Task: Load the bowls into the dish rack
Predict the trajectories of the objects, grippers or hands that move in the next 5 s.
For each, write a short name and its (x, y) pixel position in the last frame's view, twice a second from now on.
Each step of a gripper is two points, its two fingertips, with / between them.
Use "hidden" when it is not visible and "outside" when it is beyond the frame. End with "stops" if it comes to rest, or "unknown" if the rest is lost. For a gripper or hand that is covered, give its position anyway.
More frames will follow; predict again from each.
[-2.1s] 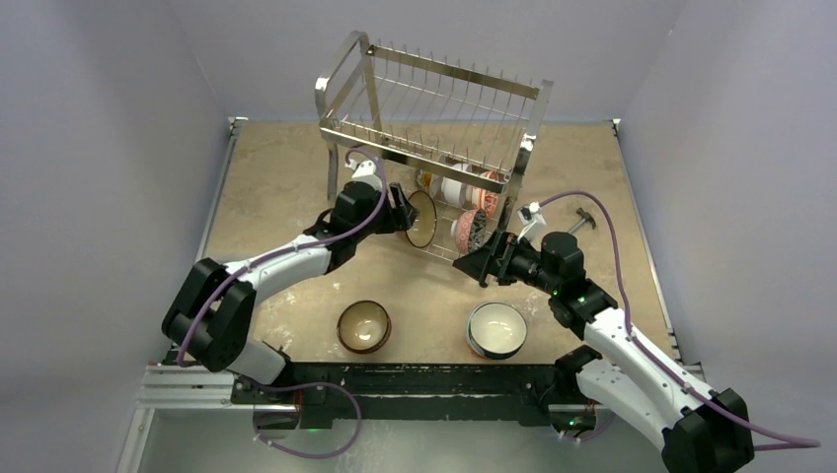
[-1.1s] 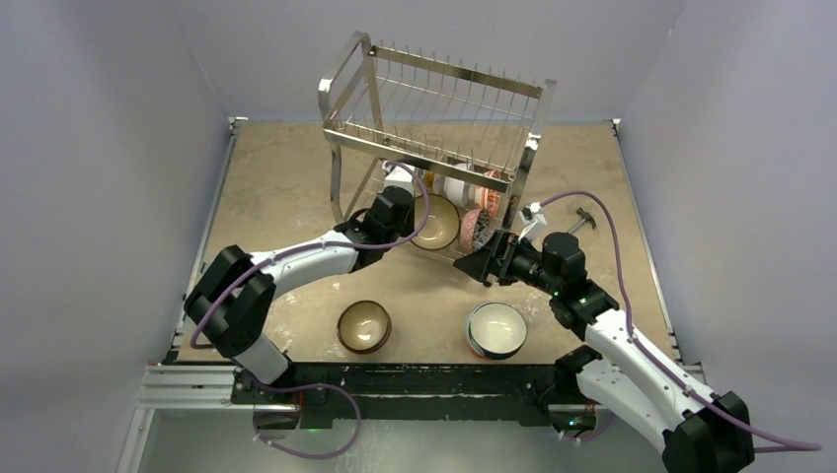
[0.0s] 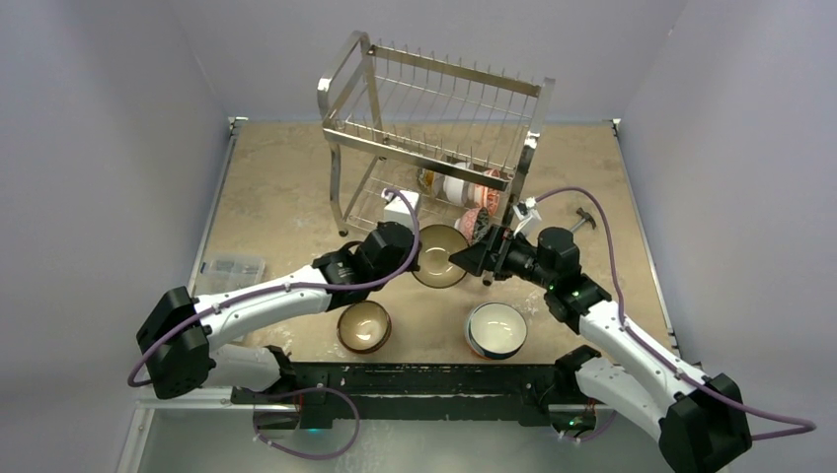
brown bowl with tan interior: (439, 256) (444, 263) (448, 268) (450, 270) (451, 269) (452, 269) (453, 269) (453, 270) (452, 265) (460, 263) (461, 265)
robot's left gripper: (416, 241)/(419, 242) (422, 243)/(425, 244) (408, 225)/(440, 228) (408, 242)/(436, 240) (421, 281)/(440, 273) (439, 288)/(452, 280) (438, 287)/(451, 281) (436, 286)/(450, 280) (429, 275)/(430, 274) (436, 269)/(443, 267) (428, 268)/(446, 265)
robot's right gripper: (451, 256)/(471, 258) (460, 256)/(463, 256) (462, 266)/(464, 267) (463, 271)/(464, 271) (462, 269)/(464, 270) (462, 269)/(464, 270) (464, 270)/(466, 270) (462, 271)/(468, 272) (457, 265)/(471, 267) (471, 272)/(472, 272) (465, 273)/(467, 274)

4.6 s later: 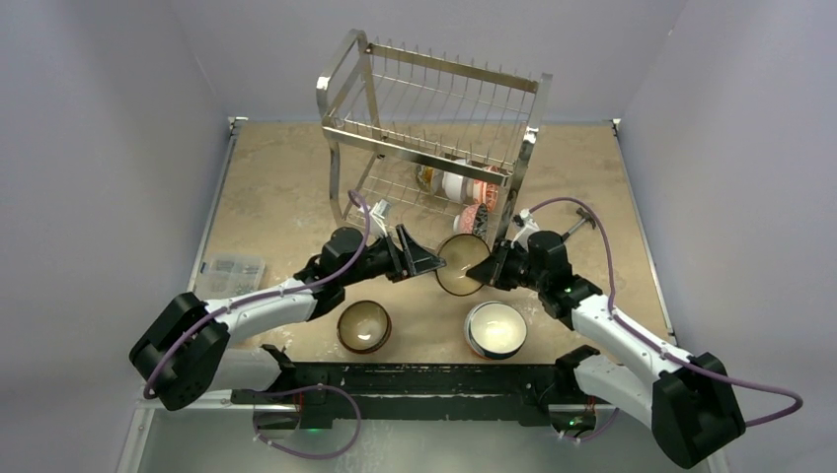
brown bowl with tan interior: (463, 264) (461, 266) (458, 268) (455, 272) (440, 251) (419, 221) (416, 210) (420, 208) (426, 215) (422, 217) (418, 217)
pink patterned bowl: (471, 223) (468, 223) (466, 223) (465, 224) (464, 225) (464, 227) (464, 227) (464, 227) hidden (582, 272) (580, 270)
robot's left gripper: (432, 267)/(444, 262) (429, 269)/(447, 265) (446, 267)/(463, 267) (444, 270)/(459, 270) (426, 252)/(440, 248) (400, 224)/(416, 217) (399, 210)/(418, 207) (402, 203)/(422, 204) (405, 211)/(410, 212) (396, 209)/(401, 210) (394, 209)/(399, 210)
robot's right gripper: (468, 272)/(470, 272) (465, 274)/(467, 274) (461, 275)/(463, 275) (455, 272)/(466, 274) (451, 264)/(472, 265) stops

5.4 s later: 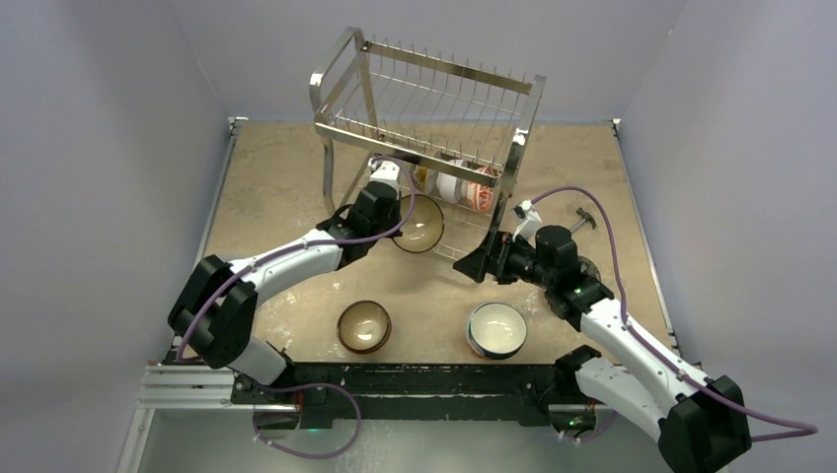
brown bowl with tan interior: (417, 223) (431, 239) (448, 260) (455, 271) (456, 272) (456, 273) (457, 267) (456, 254) (450, 230) (452, 227) (454, 224)
robot's left gripper: (394, 217)/(399, 217) (409, 232)/(413, 232) (432, 251)/(436, 252) (415, 229)/(441, 231) (429, 280)/(442, 276) (442, 282)/(451, 278) (443, 281)/(452, 277) (438, 257)/(448, 251) (433, 229)/(447, 222) (426, 222)/(445, 219) (433, 215)/(455, 218)
robot's right gripper: (455, 264)/(478, 265) (452, 263)/(474, 263) (458, 261)/(463, 261) (462, 272)/(464, 272) (458, 271)/(459, 271) (457, 273)/(459, 272) (457, 273)/(465, 272) (455, 262)/(476, 261) (463, 256)/(487, 256) stops

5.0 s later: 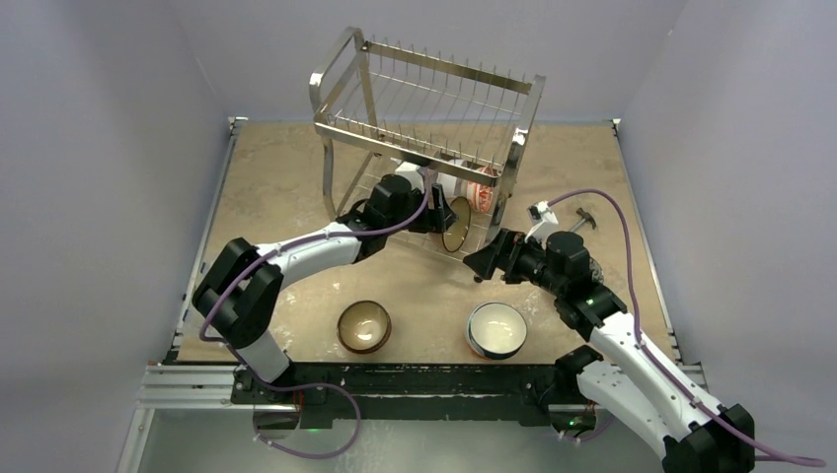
brown bowl with tan interior: (454, 223) (458, 225) (462, 227) (464, 229) (464, 229) hidden hidden hidden hidden (470, 233) (468, 233)
robot's left gripper: (433, 215)/(456, 218) (437, 216)/(461, 222) (443, 220)/(469, 228) (446, 221)/(471, 230) (439, 223)/(466, 232) (445, 224)/(470, 234) (450, 224)/(476, 235) (457, 226)/(482, 239) (453, 230)/(486, 247) (419, 229)/(455, 238) (410, 241)/(444, 246)
robot's right gripper: (465, 258)/(490, 259) (465, 259)/(491, 260) (470, 257)/(496, 259) (479, 255)/(507, 259) (480, 256)/(508, 260) (480, 256)/(508, 259) (487, 253)/(516, 258) (492, 251)/(522, 258) (492, 247)/(521, 254) (510, 244)/(540, 259) (536, 250)/(561, 278)

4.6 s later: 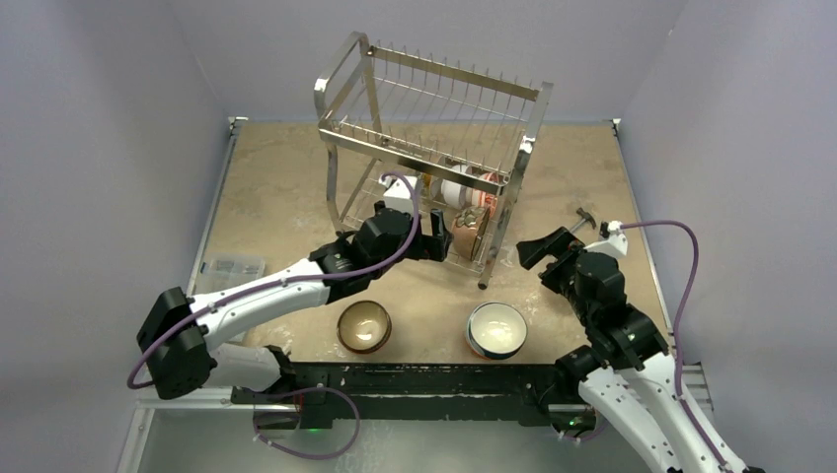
pink patterned bowl: hidden hidden hidden (578, 274) (578, 274) (573, 271) (555, 260) (537, 248) (515, 253) (494, 263) (471, 270)
robot's left gripper: (415, 228)/(451, 235) (409, 245)/(443, 249) (407, 246)/(440, 249) (407, 249)/(440, 250) (407, 250)/(439, 250) (407, 250)/(439, 251) (408, 252)/(439, 252) (410, 253)/(441, 251) (416, 250)/(445, 243) (429, 250)/(452, 239) (436, 269)/(457, 250)
robot's right gripper: (519, 243)/(547, 262) (539, 252)/(566, 282) (549, 248)/(575, 273) (554, 252)/(558, 255) (548, 257)/(559, 267) (559, 255)/(559, 256) (544, 249)/(544, 249) (527, 236)/(528, 236) (502, 256)/(503, 256) (489, 268)/(490, 268) (462, 275)/(463, 275)

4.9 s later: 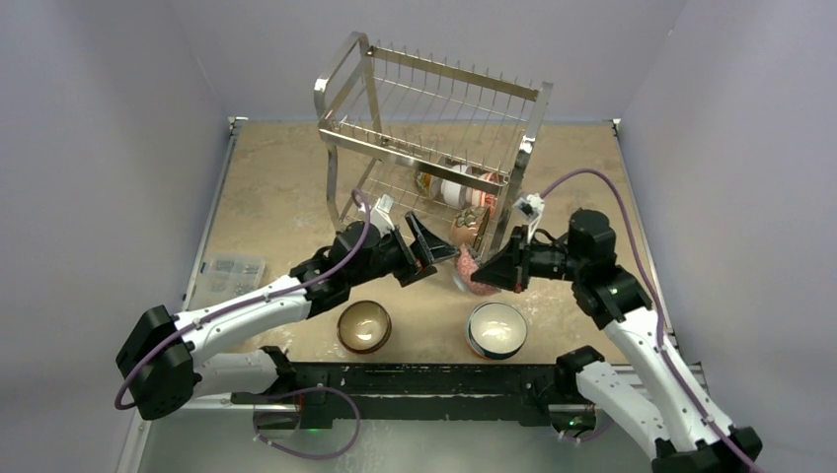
pink patterned bowl: (475, 270) (462, 270) (455, 269) (455, 268) (444, 267) (426, 247) (417, 223) (419, 212) (426, 211) (433, 216) (440, 222)
robot's left gripper: (437, 267)/(458, 250) (438, 276)/(455, 254) (439, 279)/(459, 257) (449, 275)/(461, 259) (433, 283)/(446, 266) (408, 257)/(424, 245) (402, 228)/(423, 226) (406, 209)/(427, 216) (420, 213)/(439, 228) (422, 218)/(442, 232) (428, 221)/(448, 235)
robot's right gripper: (472, 274)/(472, 273) (451, 275)/(451, 275) (449, 271)/(449, 271) (449, 272)/(449, 271) (442, 272)/(457, 254) (446, 264)/(466, 246) stops

